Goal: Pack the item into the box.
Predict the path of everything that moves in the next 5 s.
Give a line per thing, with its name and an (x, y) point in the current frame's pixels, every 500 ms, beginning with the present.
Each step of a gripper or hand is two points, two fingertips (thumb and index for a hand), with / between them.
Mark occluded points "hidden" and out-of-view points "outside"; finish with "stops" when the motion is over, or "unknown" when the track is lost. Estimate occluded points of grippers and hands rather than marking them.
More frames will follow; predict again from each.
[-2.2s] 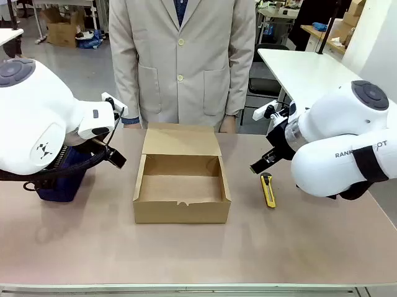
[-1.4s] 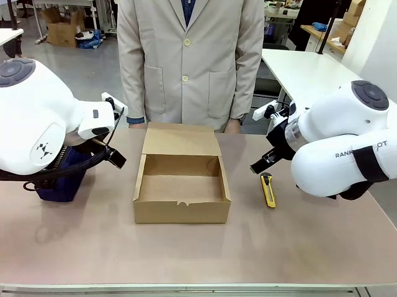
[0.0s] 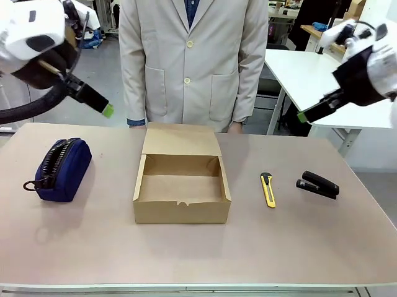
hand on the right: (226, 140)/(231, 152) (226, 140)/(231, 152) (235, 141)/(245, 155) (243, 142)/(260, 158) (243, 146)/(263, 164) stops
robot's left gripper: (109, 109)/(84, 93) (29, 92)/(29, 110) outside stops
robot's right gripper: (326, 100)/(301, 116) (388, 132)/(375, 119) outside outside outside outside (339, 153)/(315, 146) (299, 189)/(271, 186) (293, 194)/(265, 189) (302, 190)/(271, 186) (293, 194)/(263, 190)

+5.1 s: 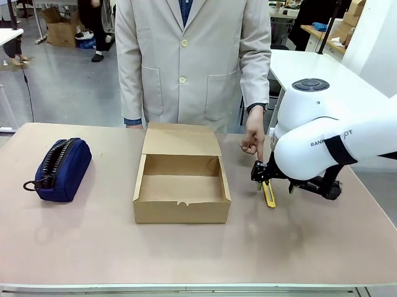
yellow utility knife: (268, 190) (268, 190) (268, 190) (268, 190) (269, 190) (286, 205) (287, 200) (283, 192) (251, 174) (208, 166) (187, 172)
hand on the right: (243, 147)/(261, 165) (243, 147)/(261, 166) (243, 147)/(261, 166) (243, 147)/(261, 166) (243, 147)/(261, 166) (242, 140)/(256, 158) (229, 136)/(238, 151) (216, 134)/(221, 146) (219, 135)/(223, 147) outside outside
robot's right gripper: (290, 192)/(260, 188) (282, 190)/(254, 187) (279, 192)/(260, 190) (275, 191)/(261, 190) (272, 191)/(264, 191) (283, 203)/(278, 203) (292, 198)/(287, 203) (288, 193)/(283, 199) (253, 171)/(250, 178) (207, 166)/(205, 174) (182, 172)/(181, 180)

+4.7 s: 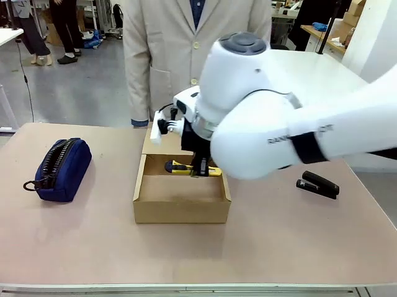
yellow utility knife: (193, 169) (183, 174) (179, 183) (180, 193) stops
hand on the left: outside outside outside outside outside outside outside outside outside (150, 144)/(145, 154) (161, 73)/(163, 86)
hand on the right: outside outside outside outside outside outside (224, 140)/(228, 151) (223, 140)/(228, 151) (223, 139)/(227, 151) (222, 139)/(226, 150) (230, 79)/(228, 95)
robot's right gripper: (195, 167)/(195, 175) (178, 175)/(178, 182) (181, 166)/(180, 186) (180, 163)/(179, 183) (181, 155)/(179, 181) (219, 158)/(206, 173) (306, 168)/(317, 158) (362, 165)/(383, 143) (348, 167)/(369, 146) (351, 168)/(372, 146) (351, 168)/(372, 146)

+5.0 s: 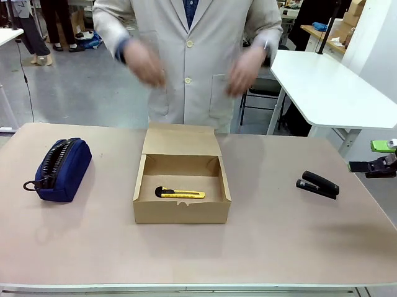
hand on the left: (161, 73)/(163, 86) (163, 68)/(151, 80) (170, 108)/(156, 122) (176, 147)/(161, 164) (172, 112)/(170, 124) (151, 142)/(146, 152) outside (150, 142)/(146, 153) (152, 142)/(148, 153) outside outside
hand on the right: (230, 79)/(228, 95) (212, 77)/(231, 92) (199, 111)/(216, 128) (186, 145)/(200, 164) (203, 112)/(208, 127) (232, 137)/(236, 149) (226, 138)/(231, 149) (230, 136)/(234, 148) (235, 136)/(239, 148) outside outside
robot's left gripper: outside outside outside outside/(15, 119) (81, 107)/(92, 149) (116, 117)/(118, 146) (138, 134)/(129, 154) (138, 133)/(129, 154) (148, 137)/(140, 156) (157, 139)/(149, 158) (161, 141)/(156, 154)
robot's right gripper: (351, 168)/(372, 146) (351, 168)/(372, 146) (351, 168)/(372, 146) (322, 160)/(336, 139) (272, 157)/(277, 137) (257, 149)/(255, 126) (232, 147)/(222, 125) (230, 156)/(217, 138) (223, 157)/(211, 138) (215, 154)/(206, 134) (212, 154)/(205, 139)

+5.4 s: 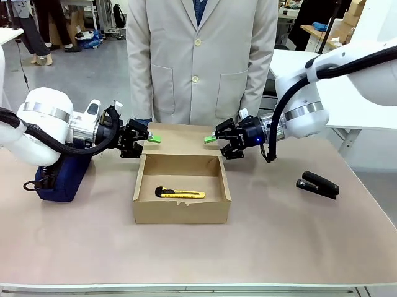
cardboard box with hinged lid: (182, 174) (182, 168) (182, 161) (182, 156) (182, 157) (182, 157) (183, 161) (183, 165) (183, 168) (183, 172) (183, 179)
robot's left gripper: (161, 141)/(157, 153) (162, 141)/(159, 148) (161, 131)/(158, 138) (159, 124)/(157, 131) (159, 124)/(156, 129) (160, 124)/(158, 127) (161, 114)/(160, 112) (162, 125)/(162, 121) (159, 129)/(159, 124) (159, 133)/(159, 127) (149, 149)/(154, 128)
robot's right gripper: (211, 154)/(205, 140) (209, 152)/(205, 142) (210, 144)/(207, 135) (211, 138)/(209, 129) (211, 134)/(210, 127) (209, 131)/(208, 126) (211, 122)/(212, 122) (215, 122)/(216, 126) (216, 130)/(217, 135) (215, 134)/(217, 140) (219, 138)/(224, 160)

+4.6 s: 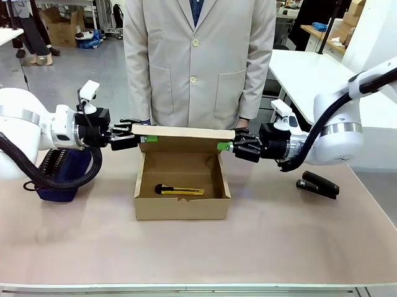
cardboard box with hinged lid: (183, 173) (183, 180) (183, 184) stops
hand on the left: outside (153, 142)/(148, 153) (153, 142)/(148, 152) (153, 141)/(148, 152) (153, 140)/(148, 151) (153, 139)/(148, 150) (152, 140)/(147, 151) (148, 140)/(143, 151) (143, 140)/(139, 151) outside outside
hand on the right: (234, 137)/(238, 148) (233, 137)/(238, 148) (232, 136)/(237, 148) (232, 136)/(236, 147) (231, 135)/(235, 146) (230, 134)/(235, 146) (228, 133)/(233, 144) (224, 134)/(229, 145) (219, 134)/(224, 145) stops
robot's left gripper: (158, 136)/(159, 129) (150, 151)/(155, 133) (138, 166)/(148, 144) (117, 165)/(130, 142) (125, 135)/(131, 115) (150, 158)/(156, 137) (151, 176)/(157, 154) (148, 184)/(155, 162) (132, 159)/(139, 135) (134, 165)/(140, 141) (79, 151)/(87, 142)
robot's right gripper: (215, 137)/(217, 144) (219, 139)/(223, 157) (224, 133)/(231, 156) (242, 134)/(249, 157) (233, 132)/(238, 150) (213, 142)/(216, 163) (210, 161)/(214, 184) (211, 164)/(215, 186) (234, 146)/(239, 164) (246, 144)/(252, 161) (294, 160)/(307, 160)

